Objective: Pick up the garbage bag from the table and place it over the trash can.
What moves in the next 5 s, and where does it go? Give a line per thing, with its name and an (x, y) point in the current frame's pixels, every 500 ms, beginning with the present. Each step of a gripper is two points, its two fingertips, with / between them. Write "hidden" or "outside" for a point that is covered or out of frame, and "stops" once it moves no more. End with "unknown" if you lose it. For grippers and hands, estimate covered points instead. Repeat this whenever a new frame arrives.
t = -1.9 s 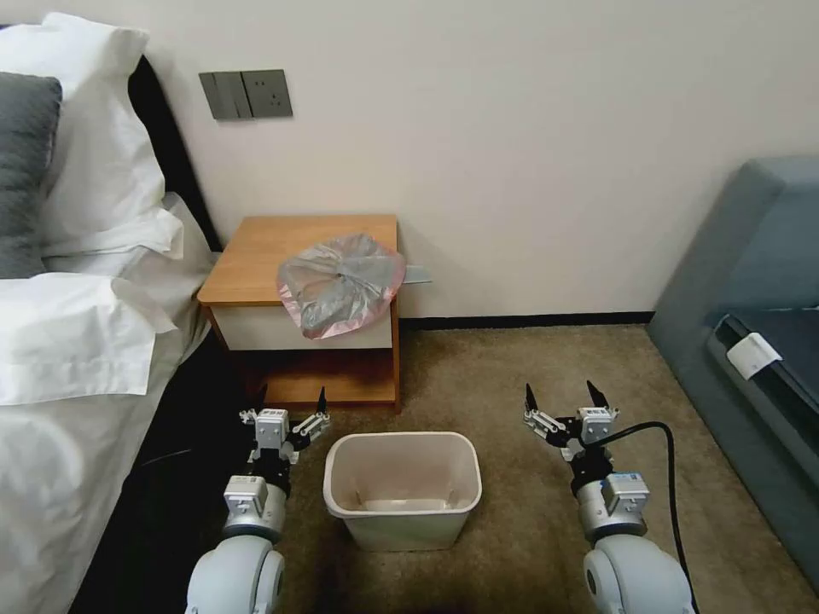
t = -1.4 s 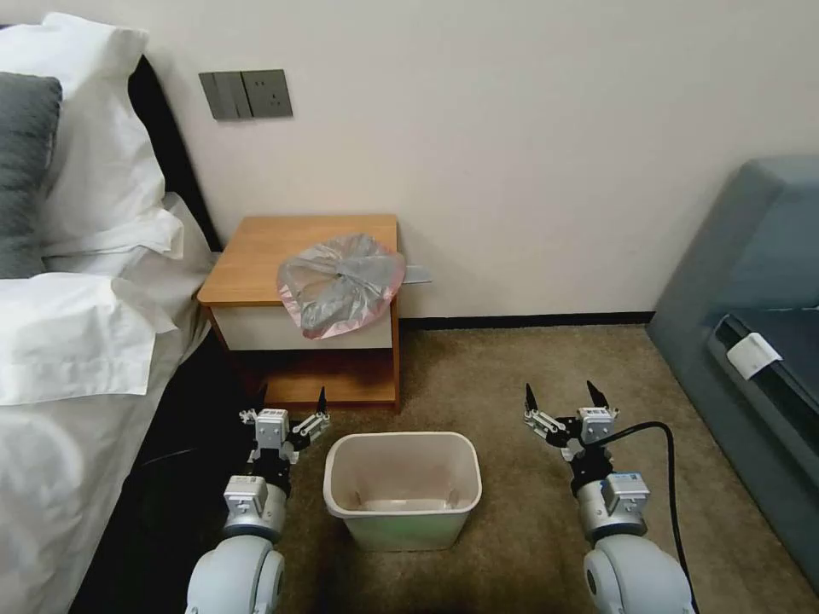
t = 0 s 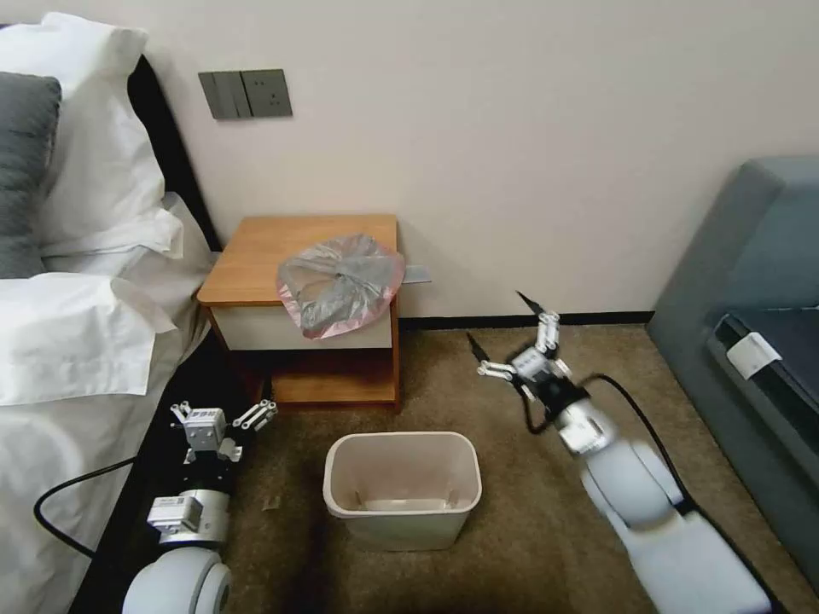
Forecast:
gray garbage bag with pink edge: (340, 284) (340, 284) (340, 284) (341, 284) (341, 287) (335, 314) (326, 366) (326, 409) (325, 453) (326, 480) (333, 480)
robot's left gripper: (202, 371)/(268, 369) (201, 370)/(266, 366) (194, 369)/(258, 362) (196, 373)/(259, 364) (196, 374)/(259, 365) (182, 364)/(245, 351) (175, 353)/(238, 338) (187, 358)/(249, 344) (194, 364)/(256, 350) (197, 364)/(259, 351) (224, 388)/(281, 379)
robot's right gripper: (516, 293)/(468, 333) (447, 260)/(431, 305) (426, 258)/(418, 298) (419, 263)/(414, 286) (414, 274)/(414, 274) (408, 296)/(408, 296) (399, 379)/(399, 379) (403, 419)/(403, 419) (407, 441)/(407, 441) (426, 432)/(416, 463) (488, 382)/(462, 440)

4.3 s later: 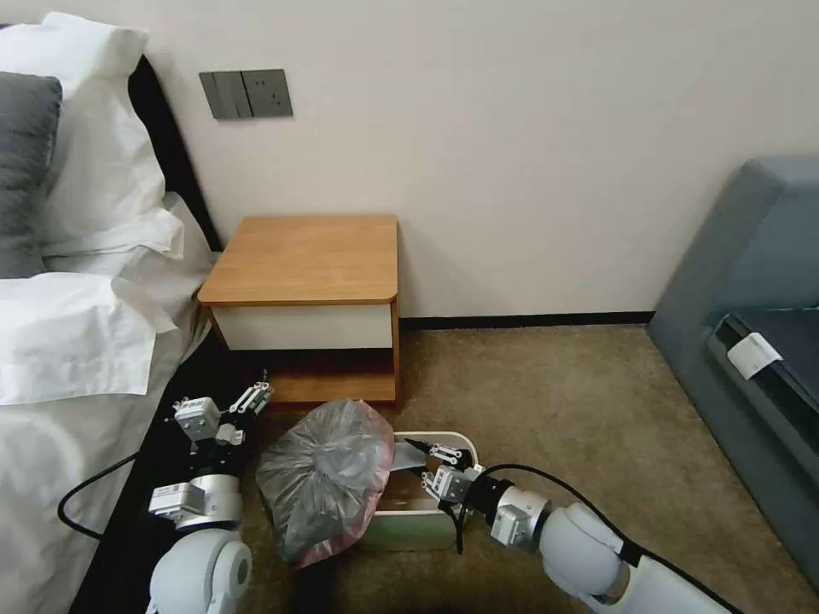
gray garbage bag with pink edge: (325, 480) (328, 480) (340, 480) (344, 482) (356, 485) (361, 486) (357, 488) (345, 478) (334, 441) (328, 421) (329, 418)
pale green trash can: (402, 489) (402, 489) (402, 489) (402, 489) (402, 489) (402, 489) (401, 492) (394, 479) (381, 432) (378, 412) (382, 411)
robot's left gripper: (198, 366)/(259, 353) (208, 375)/(268, 365) (256, 399)/(310, 393) (285, 445)/(335, 439) (296, 452)/(343, 443) (315, 462)/(347, 455) (327, 464)/(346, 460) (332, 457)/(335, 456) (305, 405)/(308, 405) (300, 385)/(304, 385) (302, 381)/(306, 381)
robot's right gripper: (410, 441)/(404, 458) (473, 411)/(456, 461) (489, 370)/(455, 424) (483, 382)/(446, 431) (484, 381)/(447, 429) (485, 386)/(447, 434) (486, 385)/(448, 433) (485, 382)/(447, 431) (470, 357)/(419, 394) (410, 361)/(357, 389) (402, 342)/(363, 374)

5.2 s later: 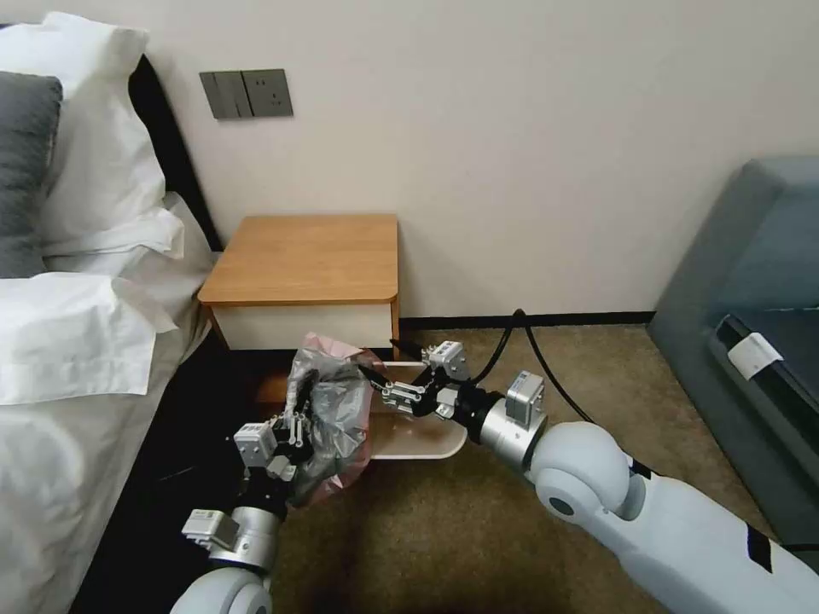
pale green trash can: (383, 411) (383, 411) (385, 413) (386, 416) (371, 408) (364, 405) (367, 407) (366, 404) (363, 400) (360, 395) (353, 389)
robot's left gripper: (303, 382)/(307, 382) (304, 382)/(308, 382) (307, 384)/(311, 384) (310, 383)/(314, 383) (291, 377)/(295, 377) (285, 378)/(289, 377) (292, 381)/(296, 381) (294, 381)/(298, 381) (294, 381)/(298, 380) (283, 372)/(287, 372) (275, 367)/(279, 366)
robot's right gripper: (394, 343)/(363, 369) (376, 364)/(371, 369) (374, 355)/(374, 355) (397, 324)/(397, 324) (400, 337)/(397, 339) (373, 384)/(337, 398) (366, 387)/(323, 406) (348, 393)/(334, 400) (350, 398)/(349, 398) (377, 405)/(377, 406) (393, 412)/(392, 412)

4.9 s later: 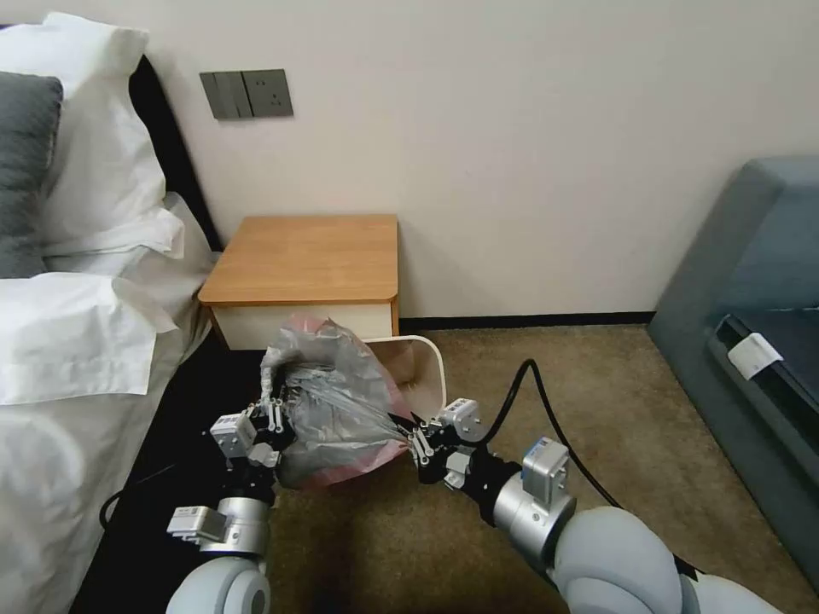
gray garbage bag with pink edge: (334, 405) (339, 407) (344, 399) (333, 408) (346, 408) (353, 408) (356, 407) (362, 400) (369, 393) (370, 385) (371, 385)
pale green trash can: (354, 390) (348, 385) (343, 382) (340, 380) (353, 386) (360, 389) (362, 389) (364, 391) (366, 393) (363, 385) (365, 381)
robot's left gripper: (276, 367)/(280, 366) (269, 365)/(273, 364) (263, 361)/(267, 360) (261, 362)/(265, 361) (274, 367)/(277, 366) (284, 369)/(288, 368) (285, 368)/(288, 367) (284, 373)/(288, 373) (285, 376)/(289, 375) (281, 366)/(285, 365) (283, 357)/(285, 355)
robot's right gripper: (391, 411)/(391, 411) (410, 409)/(409, 409) (432, 394)/(432, 394) (416, 413)/(398, 430) (434, 366)/(386, 411) (432, 370)/(389, 411) (412, 387)/(401, 397) (414, 382)/(414, 383) (442, 337)/(442, 337) (454, 332)/(454, 332) (463, 333)/(463, 334)

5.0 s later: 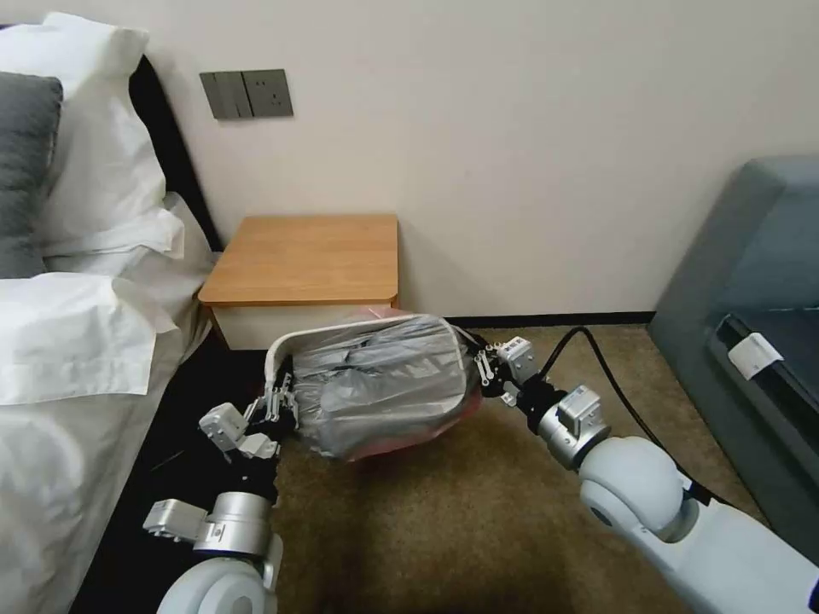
gray garbage bag with pink edge: (371, 385) (374, 377) (377, 369) (356, 361) (349, 381) (347, 386) (346, 386) (347, 386) (350, 388) (346, 393) (377, 426)
pale green trash can: (365, 381) (371, 376) (376, 371) (352, 363) (347, 381) (347, 389) (347, 391) (350, 390) (351, 391) (347, 395) (372, 428)
robot's left gripper: (283, 357)/(285, 355) (286, 354)/(289, 351) (288, 350)/(292, 347) (266, 355)/(269, 353) (267, 366)/(271, 364) (273, 360)/(278, 360) (273, 361)/(278, 361) (279, 360)/(284, 360) (282, 356)/(287, 356) (276, 366)/(281, 366) (306, 403)/(310, 402)
robot's right gripper: (463, 333)/(463, 334) (466, 331)/(466, 331) (473, 330)/(473, 330) (487, 325)/(465, 342) (495, 291)/(435, 335) (409, 339)/(386, 375) (356, 384)/(356, 384) (334, 385)/(334, 385) (332, 387)/(332, 387) (329, 385)/(329, 385) (418, 338)/(413, 344)

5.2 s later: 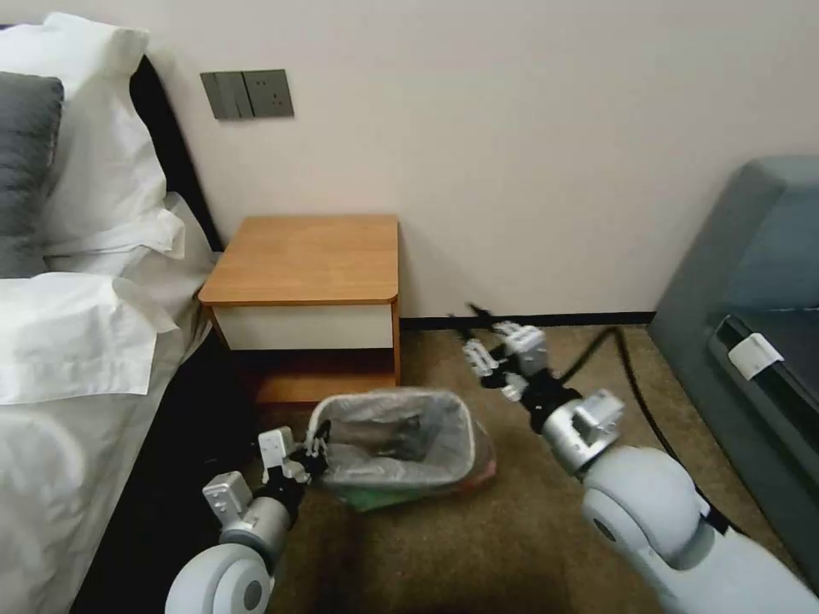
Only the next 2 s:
gray garbage bag with pink edge: (399, 445) (407, 464) (413, 476) stops
pale green trash can: (392, 448) (402, 465) (409, 478) stops
robot's left gripper: (324, 420)/(327, 419) (337, 452)/(340, 452) (329, 456)/(350, 450) (300, 449)/(347, 437) (261, 405)/(316, 400)
robot's right gripper: (469, 308)/(452, 318) (523, 310)/(470, 330) (515, 323)/(455, 349) (504, 353)/(446, 375) (539, 390)/(485, 397)

